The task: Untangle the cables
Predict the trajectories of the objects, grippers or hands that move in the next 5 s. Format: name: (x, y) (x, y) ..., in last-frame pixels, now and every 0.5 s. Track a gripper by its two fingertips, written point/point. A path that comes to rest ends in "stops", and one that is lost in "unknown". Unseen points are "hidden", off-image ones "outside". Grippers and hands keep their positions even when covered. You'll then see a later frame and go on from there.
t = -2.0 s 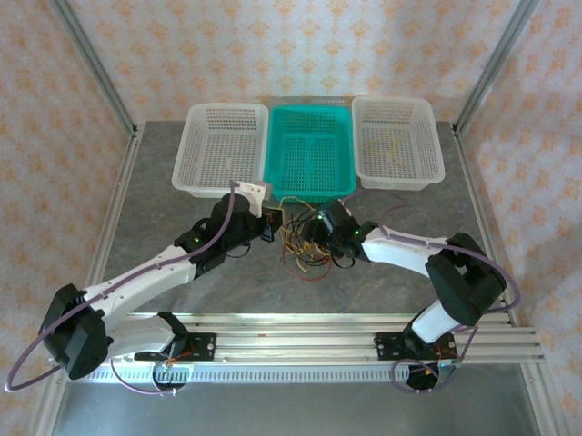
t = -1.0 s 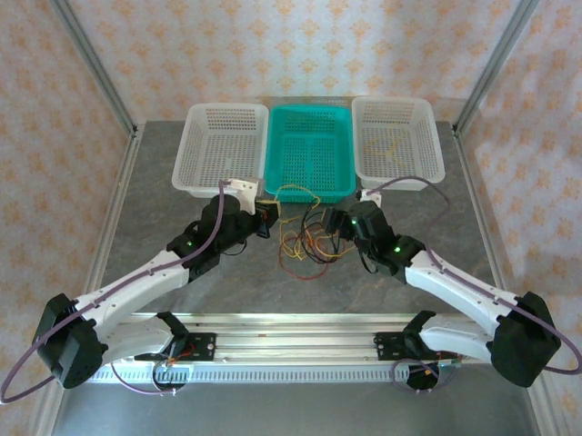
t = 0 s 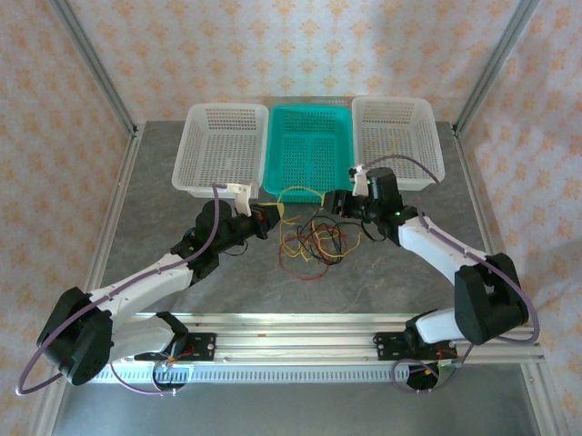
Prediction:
yellow cable: (304, 210) (304, 210) (304, 210) (304, 207) (309, 202) (312, 194) (310, 191) (314, 187) (318, 183) (333, 182) (347, 181)
black cable: (320, 239) (320, 239) (320, 239) (314, 240) (316, 239) (316, 238) (308, 246) stops
black cable: (328, 236) (328, 236) (328, 236) (325, 238) (325, 238) (326, 237) (320, 241) stops
robot's left gripper: (282, 206)/(282, 206) (284, 207)/(284, 207) (285, 208)/(285, 208) (284, 208)/(285, 208) (271, 207)/(289, 211) (274, 215)/(293, 221) (281, 226)/(300, 232) (283, 226)/(302, 232) (295, 229)/(308, 234) (305, 227)/(306, 228) (293, 231)/(293, 231)
robot's right gripper: (324, 199)/(335, 201) (320, 198)/(327, 199) (320, 199)/(323, 199) (321, 197)/(321, 197) (334, 195)/(334, 195) (338, 189)/(338, 189) (333, 184)/(333, 184) (345, 175)/(345, 175) (346, 174)/(346, 174) (351, 175)/(351, 175) (379, 175)/(379, 175)

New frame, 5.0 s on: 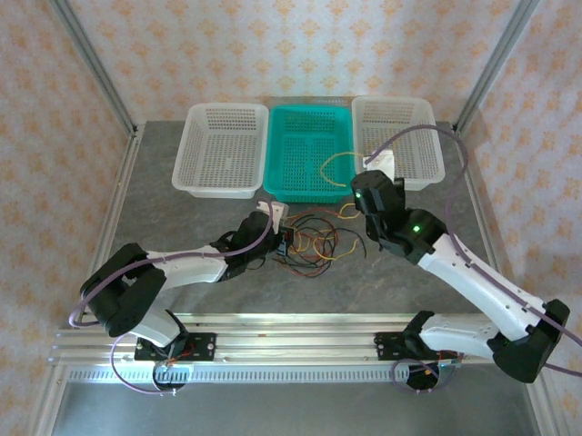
yellow cable: (347, 181) (386, 171) (402, 162) (401, 154) (397, 151) (392, 152) stops
robot's left gripper: (293, 231)/(293, 231) (288, 232)/(288, 232) (278, 223)/(296, 228) (300, 190)/(320, 196) (334, 159)/(353, 166) (345, 152)/(364, 159) (338, 158)/(357, 165) (300, 187)/(319, 193) (290, 220)/(309, 226) (299, 226)/(317, 232) (302, 227)/(321, 233)
robot's right gripper: (378, 175)/(378, 175) (428, 177)/(428, 177) (429, 172)/(429, 172) (432, 160)/(432, 160) (432, 143)/(432, 143) (420, 143)/(421, 144) (417, 137)/(427, 143) (390, 157)/(401, 161) (361, 215)/(370, 218) (354, 232)/(362, 236) (351, 238)/(359, 241)

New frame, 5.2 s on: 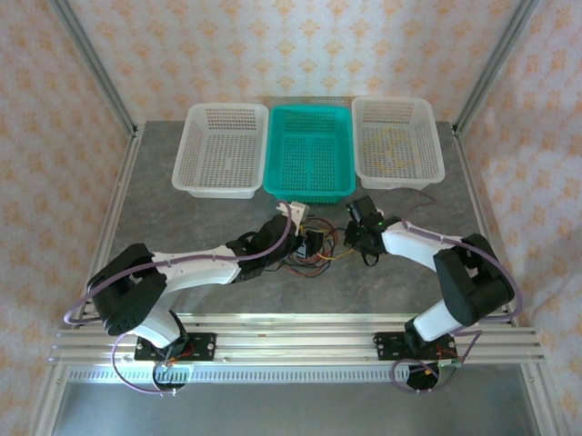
yellow cable: (326, 246) (326, 238) (325, 230) (324, 223) (344, 198) (365, 173) (381, 155) (384, 151) stops
robot's left gripper: (302, 228)/(320, 233) (292, 227)/(311, 231) (284, 225)/(302, 227) (285, 217)/(304, 219) (293, 196)/(311, 199) (311, 172)/(331, 176) (333, 153)/(352, 156) (349, 145)/(369, 149) (353, 144)/(372, 147) (355, 150)/(375, 153) (351, 153)/(370, 157)
robot's right gripper: (352, 239)/(357, 242) (352, 238)/(352, 238) (345, 229)/(345, 229) (354, 214)/(354, 214) (375, 191)/(375, 191) (389, 178)/(389, 178) (413, 164)/(413, 164) (411, 153)/(411, 153) (410, 152)/(410, 152) (405, 155)/(409, 157) (403, 145)/(414, 151)

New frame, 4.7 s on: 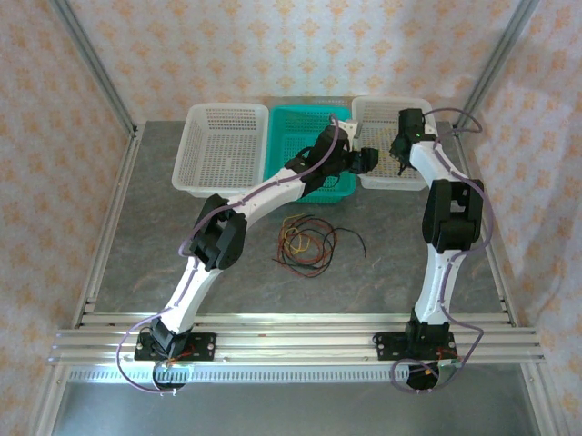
black cable: (306, 250) (306, 250) (306, 250) (306, 250) (306, 250) (306, 250) (306, 250) (308, 246) (314, 226) (322, 201) (329, 177)
robot's left gripper: (355, 150)/(375, 153) (344, 152)/(364, 156) (317, 171)/(338, 176) (289, 200)/(310, 204) (283, 226)/(303, 230) (282, 236)/(301, 240) (288, 237)/(307, 242) (288, 237)/(307, 242) (282, 215)/(302, 220) (275, 199)/(296, 205) (276, 182)/(297, 189)
robot's right gripper: (403, 153)/(409, 157) (404, 140)/(418, 148) (389, 154)/(412, 166) (361, 189)/(384, 197) (343, 228)/(356, 231) (330, 253)/(338, 255) (328, 259)/(335, 260) (331, 255)/(331, 255) (336, 221)/(336, 221) (347, 196)/(347, 196) (358, 180)/(358, 180)

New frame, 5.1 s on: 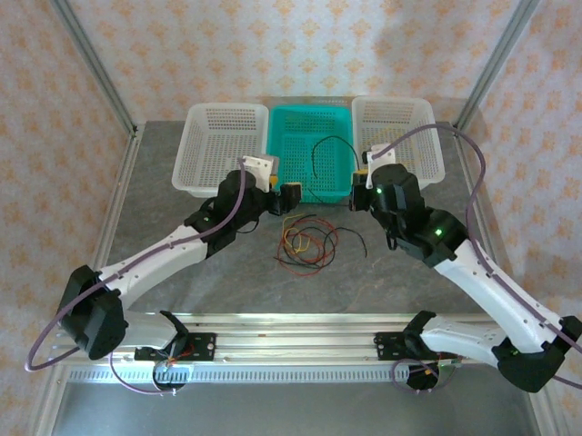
black cable: (331, 172) (326, 152) (313, 138) (309, 145) (308, 159) stops
robot's left gripper: (277, 179)/(298, 185) (279, 158)/(300, 162) (277, 140)/(297, 141) (275, 144)/(293, 142) (276, 144)/(294, 141) (273, 152)/(291, 150) (283, 175)/(303, 177) (289, 204)/(308, 207) (291, 223)/(311, 228) (299, 235)/(320, 242) (310, 239)/(330, 248)
robot's right gripper: (359, 173)/(359, 173) (349, 150)/(349, 150) (330, 132)/(330, 132) (324, 137)/(324, 137) (318, 144)/(325, 146) (321, 144)/(329, 146) (339, 161)/(347, 163) (337, 193)/(344, 194) (350, 222)/(357, 223) (358, 234)/(366, 235) (364, 246)/(373, 247)

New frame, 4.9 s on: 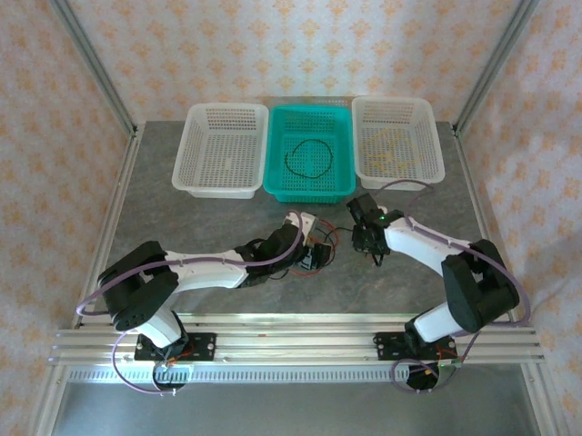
yellow cable: (296, 235) (296, 235) (296, 235) (296, 235) (296, 235) (296, 235) (296, 235) (296, 235) (300, 232) (306, 227) (307, 227)
black cable: (318, 243) (318, 243) (318, 243) (320, 240) (322, 235) (321, 233) (321, 232) (322, 232) (324, 226) (328, 212) (327, 201)
red cable: (308, 245) (308, 245) (308, 245) (308, 245) (308, 245) (308, 245) (308, 245) (308, 245) (313, 245) (320, 243) (320, 243)
robot's left gripper: (308, 238)/(328, 246) (309, 239)/(330, 249) (309, 236)/(330, 245) (303, 224)/(326, 232) (298, 210)/(320, 218) (308, 207)/(327, 214) (321, 211)/(333, 216) (327, 212)/(330, 214) (327, 202)/(327, 202) (323, 176)/(323, 176) (317, 159)/(317, 159)
robot's right gripper: (363, 243)/(372, 245) (364, 251)/(372, 252) (365, 251)/(367, 251) (370, 233)/(370, 233) (375, 215)/(375, 215) (371, 211)/(371, 211) (368, 210)/(368, 210) (369, 210)/(369, 210) (375, 198)/(387, 200) (369, 199)/(384, 202) (338, 205)/(350, 207)

